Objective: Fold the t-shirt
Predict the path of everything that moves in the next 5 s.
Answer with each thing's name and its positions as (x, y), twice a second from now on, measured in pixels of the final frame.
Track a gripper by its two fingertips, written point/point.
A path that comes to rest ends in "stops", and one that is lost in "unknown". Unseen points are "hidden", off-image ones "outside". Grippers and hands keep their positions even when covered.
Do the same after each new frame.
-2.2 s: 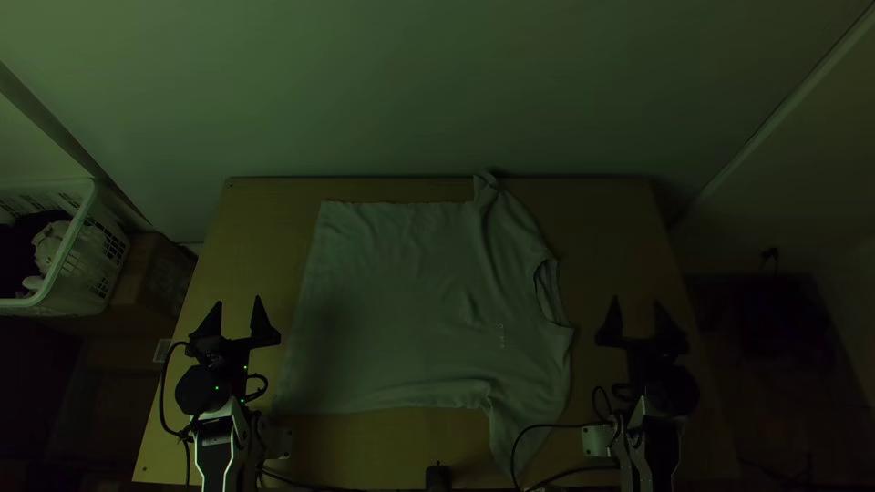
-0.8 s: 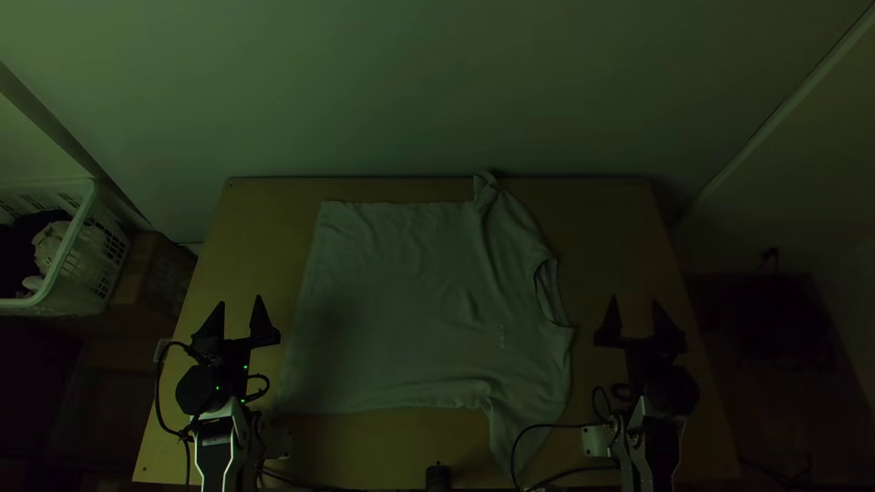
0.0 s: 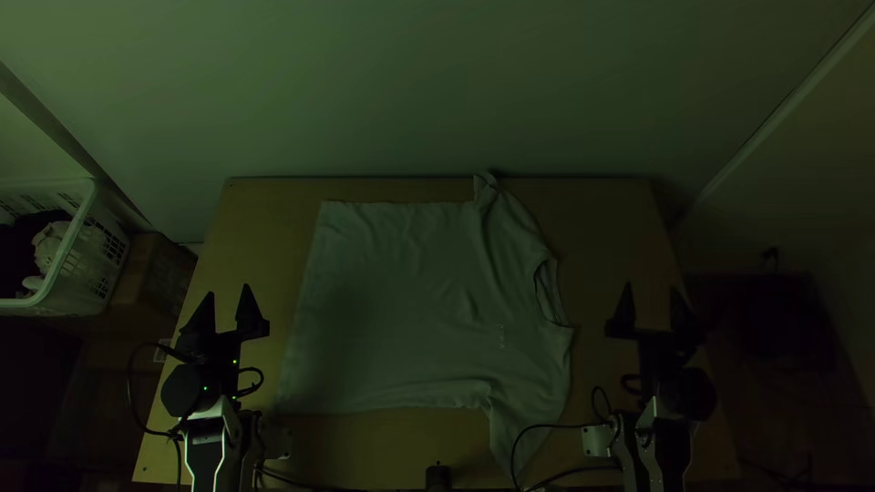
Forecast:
robot's left gripper: (213, 292)/(253, 283) (195, 246)/(237, 234) (200, 187)/(244, 177) (223, 158)/(265, 152) (247, 154)/(285, 148) (277, 170)/(312, 168) (297, 191)/(330, 192) (308, 199)/(340, 201) stops
robot's right gripper: (625, 281)/(672, 285) (635, 238)/(684, 242) (628, 185)/(676, 187) (601, 153)/(646, 154) (567, 150)/(608, 150) (548, 157)/(585, 157) (544, 162)/(580, 162) (543, 166)/(578, 168) (543, 167)/(578, 169) (543, 167)/(577, 170) (527, 180)/(560, 181)

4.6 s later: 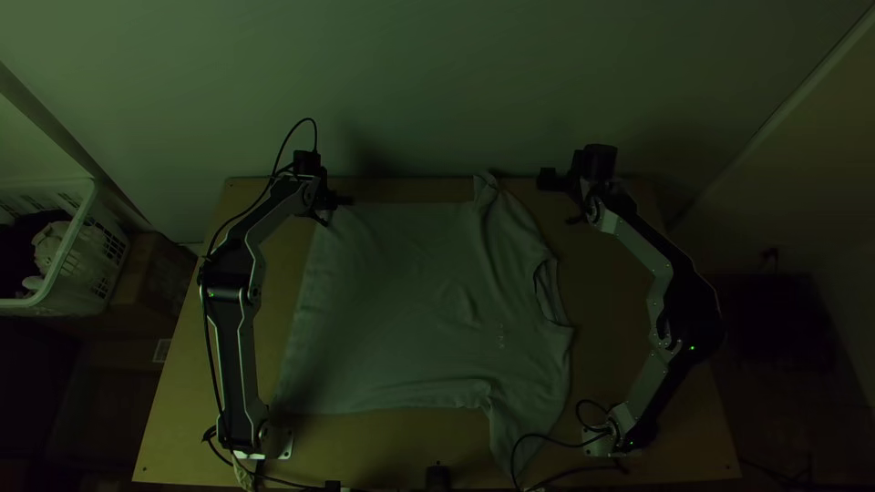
robot's left gripper: (311, 200)/(342, 203) (311, 201)/(342, 204) (310, 204)/(341, 205) (308, 203)/(340, 204) (306, 203)/(338, 204) (306, 199)/(337, 200) (303, 178)/(335, 177) (301, 200)/(333, 199) (294, 204)/(327, 202) (286, 225)/(321, 223) (287, 242)/(322, 241)
robot's right gripper: (542, 168)/(576, 170) (525, 183)/(558, 184) (513, 196)/(544, 198) (510, 206)/(541, 208) (505, 207)/(535, 208) (522, 200)/(553, 203) (532, 178)/(563, 183) (535, 188)/(567, 191) (543, 198)/(578, 200) (543, 226)/(579, 226) (544, 258)/(580, 257)

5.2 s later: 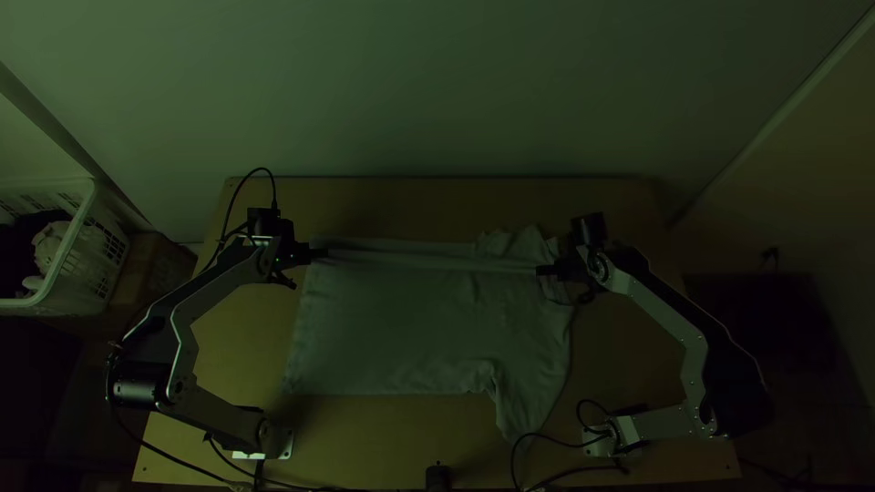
robot's left gripper: (289, 251)/(323, 250) (290, 258)/(323, 257) (277, 261)/(313, 262) (267, 289)/(306, 294) (266, 345)/(303, 356) (261, 360)/(295, 379) (264, 373)/(295, 393) stops
robot's right gripper: (543, 268)/(579, 266) (543, 283)/(579, 281) (562, 277)/(600, 278) (572, 293)/(613, 296) (567, 335)/(609, 334) (564, 356)/(605, 355) (562, 362)/(602, 361) (558, 380)/(598, 380) (553, 401)/(592, 397) (535, 395)/(573, 388) (526, 391)/(564, 383)

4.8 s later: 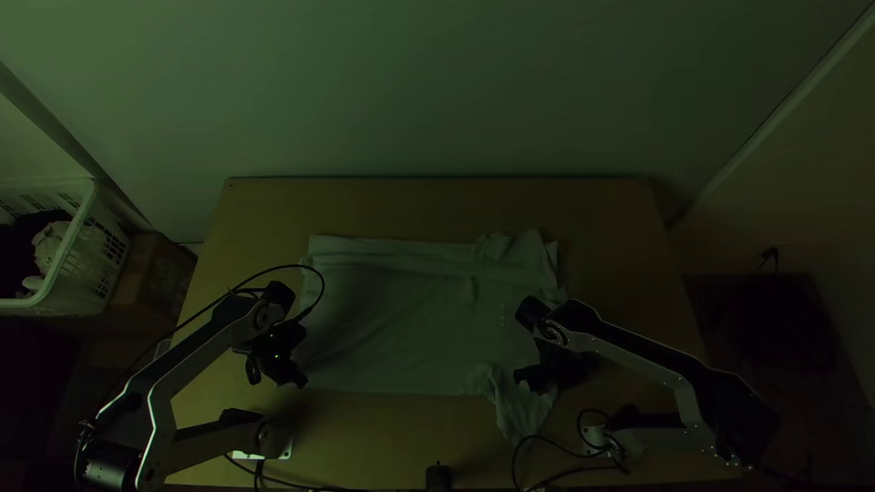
light grey t-shirt: (435, 323) (438, 317) (440, 308) (439, 293) (439, 280) (437, 273) stops
robot's left gripper: (269, 370)/(297, 391) (269, 365)/(297, 385) (270, 326)/(301, 344) (272, 293)/(304, 310) (278, 262)/(309, 278) (287, 240)/(317, 256) (292, 232)/(323, 246) (292, 231)/(321, 238) (284, 254)/(309, 252) (290, 271)/(311, 265) (320, 263)/(341, 260)
robot's right gripper: (528, 394)/(566, 386) (529, 385)/(567, 378) (542, 358)/(581, 355) (547, 324)/(585, 323) (544, 289)/(581, 290) (541, 262)/(576, 265) (542, 251)/(576, 255) (563, 232)/(598, 241) (570, 221)/(605, 233) (580, 217)/(617, 231) (578, 222)/(616, 235)

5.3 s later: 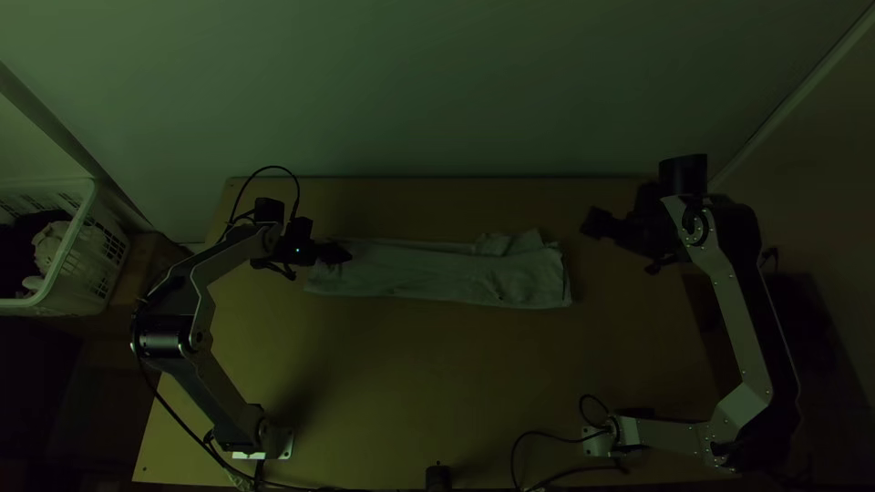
light grey t-shirt: (439, 271) (393, 270) (346, 270) (324, 268) (345, 265) (371, 264) (380, 267) stops
robot's left gripper: (332, 262)/(355, 261) (320, 267)/(345, 265) (239, 265)/(269, 261) (197, 248)/(234, 248) (263, 215)/(302, 225) (323, 219)/(359, 229) (370, 235)/(405, 246) (412, 240)/(447, 248) (399, 223)/(435, 227) (329, 181)/(369, 179) (232, 184)/(276, 179)
robot's right gripper: (576, 227)/(614, 240) (574, 237)/(612, 250) (573, 239)/(611, 252) (576, 240)/(613, 254) (584, 240)/(621, 255) (585, 245)/(622, 261) (584, 252)/(621, 267) (578, 264)/(614, 278) (579, 242)/(615, 253) (591, 206)/(630, 215) (613, 192)/(655, 199)

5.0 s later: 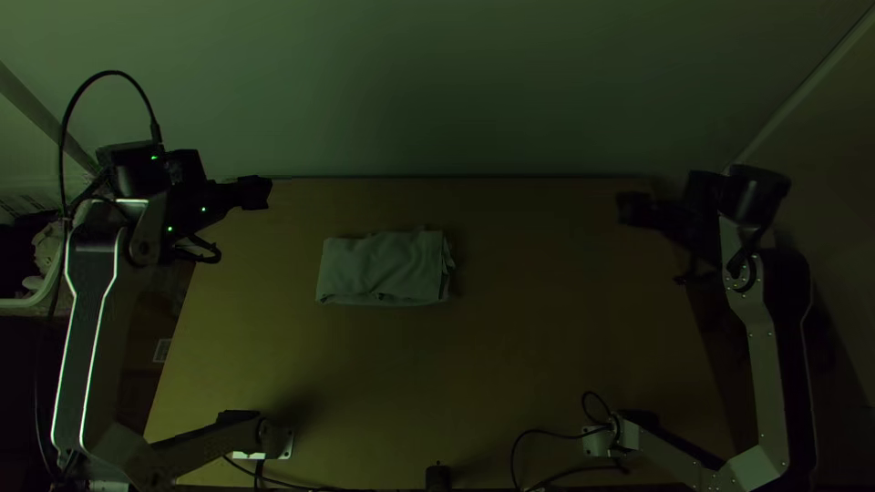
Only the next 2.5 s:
robot's left gripper: (232, 184)/(276, 179) (174, 234)/(225, 229) (195, 289)/(245, 286) (223, 299)/(267, 297) (232, 304)/(275, 303) (233, 305)/(275, 303)
robot's right gripper: (613, 192)/(655, 199) (651, 218)/(702, 222) (638, 269)/(693, 268) (609, 295)/(656, 293) (626, 298)/(673, 304) (626, 298)/(673, 304)

